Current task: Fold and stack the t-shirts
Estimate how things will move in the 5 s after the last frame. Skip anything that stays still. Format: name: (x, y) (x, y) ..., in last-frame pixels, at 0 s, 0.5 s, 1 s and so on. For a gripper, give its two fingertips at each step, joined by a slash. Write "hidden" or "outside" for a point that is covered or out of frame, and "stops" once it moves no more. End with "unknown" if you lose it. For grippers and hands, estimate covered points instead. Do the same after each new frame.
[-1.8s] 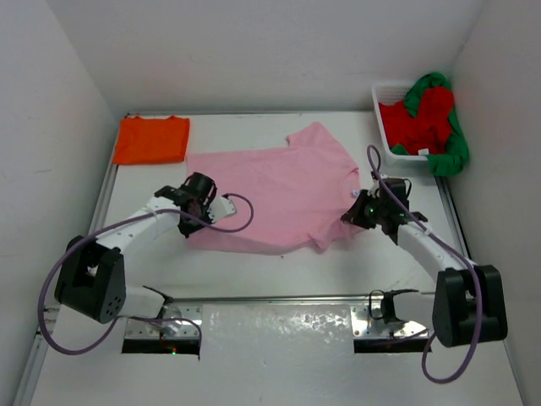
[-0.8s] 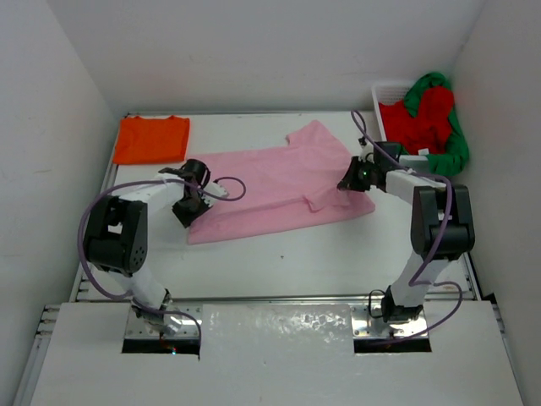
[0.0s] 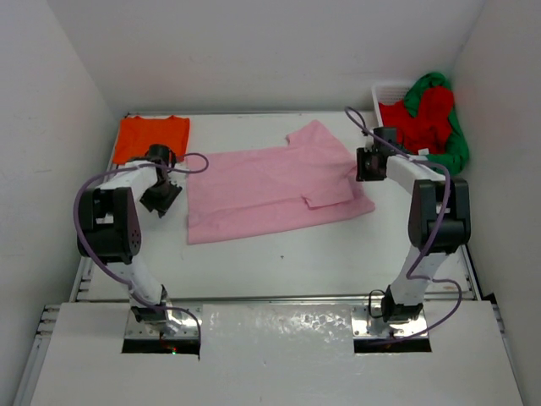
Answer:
pink t-shirt: (278, 187) (278, 187) (278, 188) (277, 189) (274, 191) (282, 205) (285, 210) (286, 212) (287, 212) (280, 221) (277, 223)
robot's left gripper: (154, 212)/(162, 216) (180, 210)/(193, 221) (174, 224)/(190, 231) (167, 215)/(183, 221) (173, 233)/(183, 236) (174, 244)/(175, 245) (168, 243)/(178, 247) (180, 233)/(194, 236) (192, 235)/(194, 236) (181, 260)/(182, 260) (155, 240)/(180, 251)
robot's right gripper: (358, 179)/(367, 178) (361, 200)/(378, 203) (365, 203)/(368, 205) (362, 212)/(368, 214) (361, 219)/(366, 221) (367, 245)/(368, 246) (370, 264)/(372, 265) (371, 265)/(372, 265) (372, 264)/(373, 265) (372, 265)/(373, 266) (377, 239)/(395, 247)

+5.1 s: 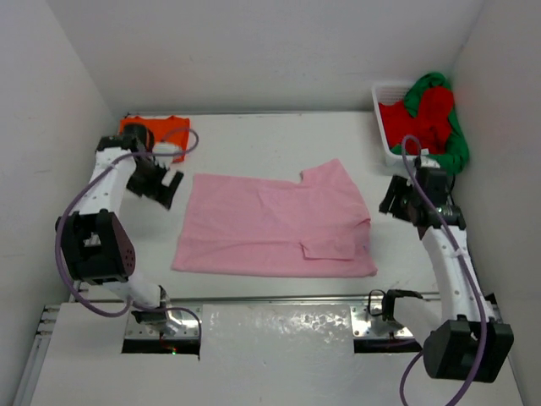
pink t-shirt: (277, 223) (277, 223) (277, 223) (277, 224) (276, 231) (275, 237) (274, 244) stops
robot's left gripper: (145, 197)/(172, 209) (176, 175)/(194, 179) (190, 175)/(208, 178) (205, 178)/(206, 178) (192, 183)/(193, 183) (191, 219)/(192, 220) (181, 216)/(187, 225) (195, 207)/(197, 208) (191, 234)/(192, 235) (194, 215)/(197, 219) (301, 210)/(305, 219)
robot's right gripper: (381, 206)/(399, 212) (340, 147)/(354, 148) (327, 166)/(340, 166) (333, 168)/(334, 168) (348, 201)/(348, 201) (347, 227)/(347, 227) (346, 225)/(347, 225) (346, 224)/(347, 224) (347, 229)/(347, 229) (346, 229)/(346, 229) (341, 229)/(341, 229)

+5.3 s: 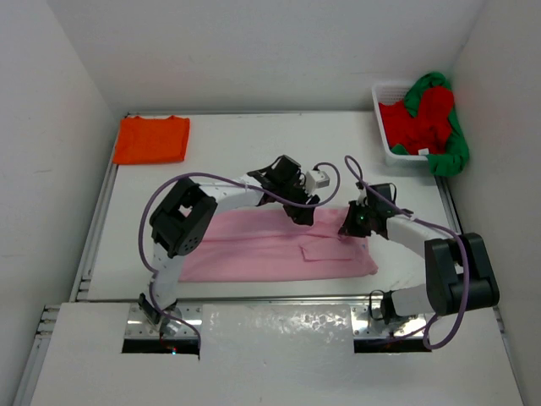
pink t-shirt: (274, 244) (274, 244) (274, 244) (274, 244) (274, 244) (274, 244) (274, 244) (274, 244) (275, 242) (274, 235) (274, 227)
robot's left gripper: (308, 216)/(313, 225) (314, 221)/(318, 228) (312, 217)/(313, 218) (307, 214)/(308, 215) (301, 216)/(303, 218) (300, 214)/(307, 220) (299, 214)/(306, 220) (298, 213)/(306, 220) (281, 172)/(291, 183) (176, 216)/(189, 223) (168, 223)/(181, 230)
robot's right gripper: (339, 232)/(340, 232) (340, 233)/(340, 233) (344, 227)/(344, 227) (346, 218)/(346, 218) (345, 217)/(354, 217) (347, 211)/(359, 213) (346, 230)/(353, 232) (351, 236)/(354, 237) (359, 208)/(371, 210) (357, 221)/(366, 223) (342, 188)/(350, 188)

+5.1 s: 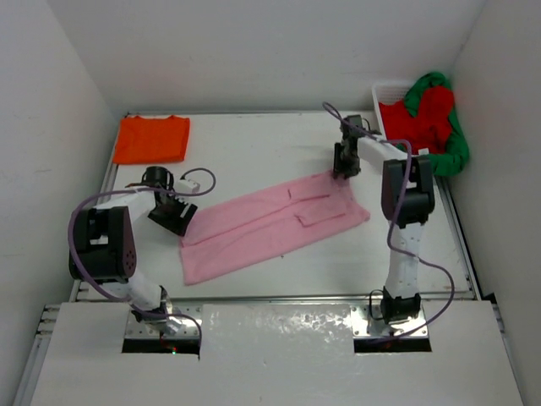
pink t-shirt: (274, 226) (279, 216) (281, 209) (281, 207) (282, 203) (287, 195) stops
robot's left gripper: (168, 225)/(185, 235) (168, 236)/(187, 251) (173, 205)/(186, 213) (195, 215)/(206, 224) (220, 230)/(226, 244) (235, 231)/(240, 247) (225, 226)/(234, 245) (197, 218)/(211, 237) (190, 193)/(208, 213) (217, 211)/(226, 227) (223, 211)/(228, 218)
robot's right gripper: (338, 177)/(346, 178) (320, 140)/(332, 141) (364, 116)/(366, 116) (360, 175)/(364, 175) (341, 149)/(344, 150) (322, 126)/(330, 128) (327, 93)/(352, 98) (314, 143)/(341, 144) (311, 233)/(328, 235) (299, 253)/(311, 256) (306, 260)/(307, 260)

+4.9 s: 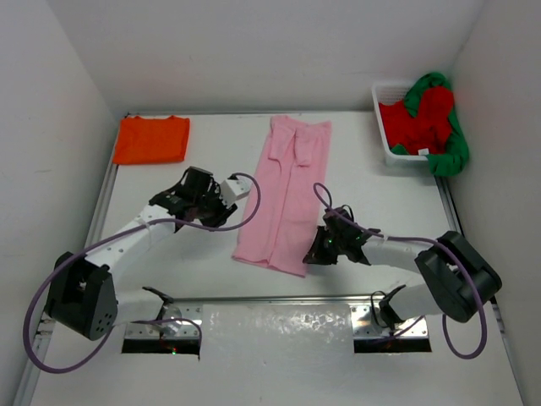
pink t-shirt: (285, 197) (296, 196) (302, 198) (302, 198) (301, 192) (300, 178) (298, 172) stops
robot's left gripper: (221, 214)/(226, 222) (248, 230)/(247, 236) (271, 262)/(262, 273) (273, 271)/(269, 275) (278, 260)/(277, 262) (275, 199)/(275, 200) (270, 177)/(270, 179) (266, 165)/(267, 167) (263, 160)/(267, 166) (254, 135)/(257, 137) (268, 190)/(270, 192)
robot's right gripper: (305, 260)/(305, 260) (329, 258)/(330, 258) (333, 262)/(344, 264) (335, 268)/(344, 270) (336, 261)/(336, 261) (329, 206)/(329, 206) (331, 180)/(332, 181) (330, 171)/(330, 171) (328, 169)/(336, 171) (326, 162)/(327, 162) (302, 178)/(303, 179)

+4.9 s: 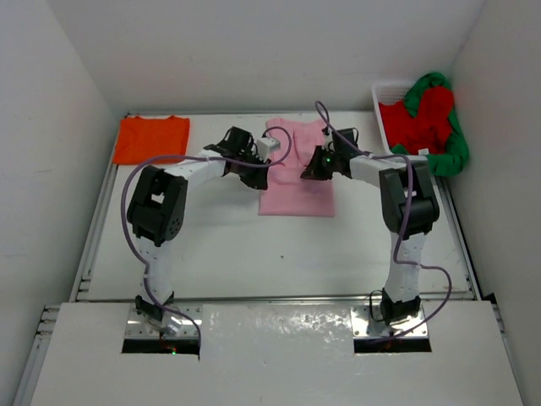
pink t-shirt: (297, 168) (297, 167) (297, 166) (297, 165) (297, 165) (295, 171) (287, 194) (283, 206) (283, 202) (284, 198) (283, 188)
robot's left gripper: (267, 187)/(269, 188) (270, 192)/(272, 194) (266, 182)/(273, 188) (262, 195)/(264, 210) (261, 196)/(263, 213) (264, 200)/(264, 202) (254, 223)/(255, 225) (244, 250)/(244, 252) (242, 204)/(243, 205) (253, 182)/(254, 183) (250, 169)/(252, 170)
robot's right gripper: (303, 175)/(303, 176) (312, 169)/(313, 170) (329, 156)/(330, 156) (329, 186)/(344, 189) (320, 212)/(333, 215) (323, 211)/(323, 211) (326, 221)/(326, 221) (326, 244)/(326, 244) (318, 200)/(318, 200) (320, 182)/(321, 182) (316, 165)/(317, 165)

